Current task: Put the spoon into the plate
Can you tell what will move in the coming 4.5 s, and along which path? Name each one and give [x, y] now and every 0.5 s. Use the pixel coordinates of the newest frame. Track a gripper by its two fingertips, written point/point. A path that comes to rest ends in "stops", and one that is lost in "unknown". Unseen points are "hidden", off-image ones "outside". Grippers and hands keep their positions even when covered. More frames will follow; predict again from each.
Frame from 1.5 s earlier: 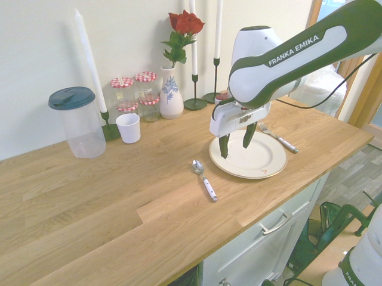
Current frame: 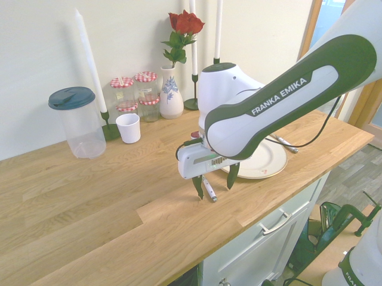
spoon with white handle: [204, 180] [204, 180] [204, 180] [202, 180] [199, 175] [212, 149] [227, 135] [237, 137] [247, 139] [250, 143]
robot gripper: [202, 199]/[229, 189] [201, 200]/[226, 191] [203, 198]/[218, 193] [205, 197]/[212, 195] [203, 192]/[209, 191] [217, 163]/[223, 161] [233, 146]/[238, 144] [245, 148]/[250, 145] [256, 150]/[261, 147] [260, 154]/[265, 151]

